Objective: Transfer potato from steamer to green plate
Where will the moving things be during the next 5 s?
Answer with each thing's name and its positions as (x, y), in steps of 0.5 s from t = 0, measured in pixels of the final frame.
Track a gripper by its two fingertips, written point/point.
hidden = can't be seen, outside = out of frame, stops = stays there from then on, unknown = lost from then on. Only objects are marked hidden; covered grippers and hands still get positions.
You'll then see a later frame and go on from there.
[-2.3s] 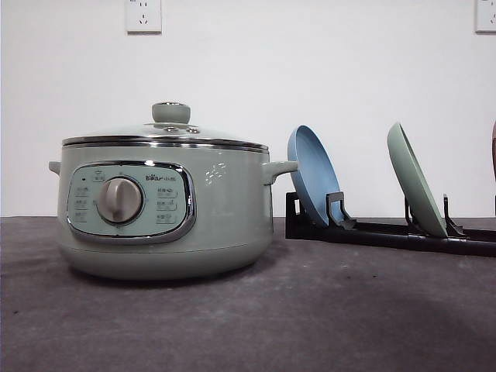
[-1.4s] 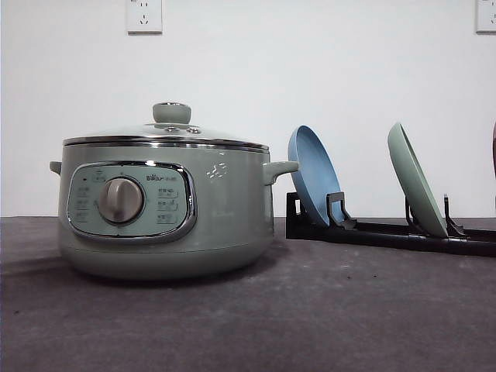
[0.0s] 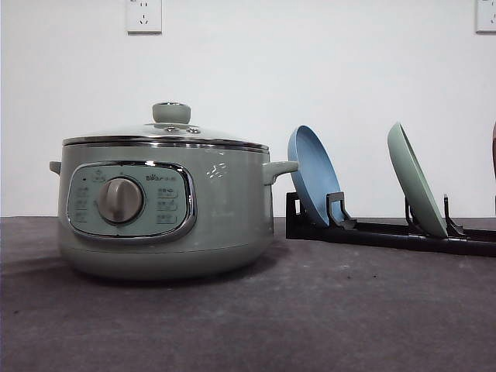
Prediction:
green plate: (417, 181) (417, 181) (417, 181) (417, 181) (417, 181) (416, 175) (421, 122) (443, 35) (461, 96) (475, 160) (460, 240)
robot's right gripper: outside outside/(485, 3) (372, 56)/(414, 82) (363, 108)/(396, 121) (378, 131)/(395, 139) (386, 135)/(386, 135) (384, 67)/(384, 67) outside outside (443, 135)/(444, 135) (387, 243)/(387, 243)

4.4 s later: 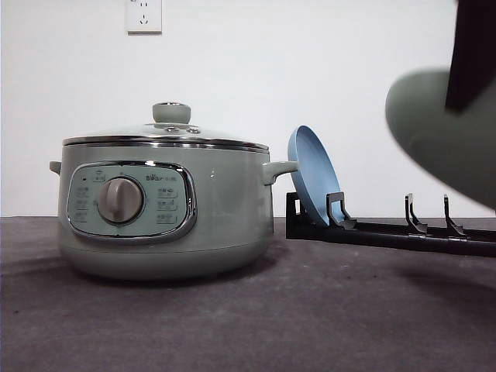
green plate: (477, 149) (462, 229) (447, 287) (436, 301) stops
robot's left gripper: outside outside outside outside outside outside outside outside (153, 68)/(200, 48) (187, 115)/(230, 104) (190, 126)/(225, 119)
robot's right gripper: (450, 106)/(450, 106) (391, 222)/(392, 222) (372, 310)/(374, 309) (305, 245)/(362, 234) outside/(402, 10) outside outside stops

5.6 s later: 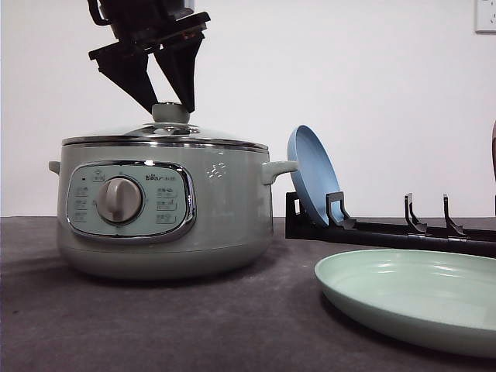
glass steamer lid: (166, 133) (166, 133) (166, 109) (164, 80) (106, 81) (49, 87) (32, 88) stops
robot's left gripper: (191, 127)/(212, 123) (200, 127)/(200, 127) (198, 112)/(199, 111) (196, 56)/(197, 55) (140, 66)/(141, 66) (62, 72)/(62, 72) (56, 73)/(56, 73) stops
robot's right gripper: outside outside outside outside outside outside outside (169, 67)/(203, 88) (140, 170)/(174, 171) (142, 199)/(175, 197) (149, 205)/(168, 205)

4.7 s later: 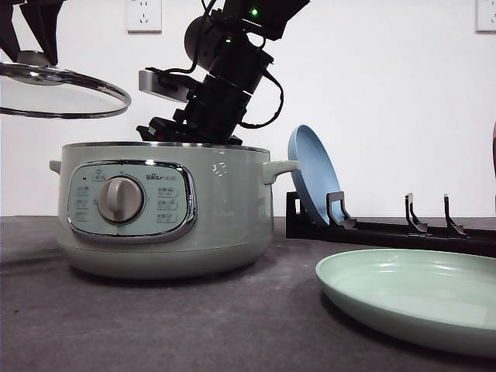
glass steamer lid: (32, 89) (32, 89) (32, 89) (32, 89) (32, 89) (32, 89) (32, 89) (33, 89) (38, 88) (64, 87) (95, 84)
brown potato: hidden hidden (189, 112) hidden hidden (448, 239) (447, 248) (445, 265) (444, 278) stops
robot's left gripper: (55, 74)/(56, 74) (55, 74)/(56, 74) (55, 74)/(56, 74) (55, 74)/(55, 74) (55, 74)/(55, 74) (54, 74)/(55, 74) (56, 74)/(56, 74) (56, 74)/(57, 74) (56, 75)/(56, 75) (69, 75)/(70, 75) (133, 71)/(134, 71)
robot's right gripper: (144, 199)/(173, 199) (150, 204)/(167, 205) (184, 99)/(201, 107) outside outside/(459, 8) (412, 189)/(441, 199) (417, 272)/(448, 279) (406, 278)/(458, 289) (416, 68)/(478, 96) outside outside

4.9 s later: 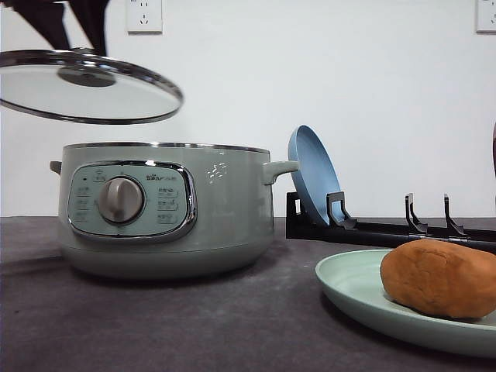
glass steamer lid: (83, 86) (145, 76) (160, 91) (165, 116) (169, 132) stops
robot's left gripper: (104, 74)/(104, 74) (183, 63)/(184, 63) (195, 74)/(195, 74) (203, 112)/(203, 112) (202, 126)/(202, 125) (199, 127)/(201, 126) (181, 117)/(218, 110) outside outside outside outside

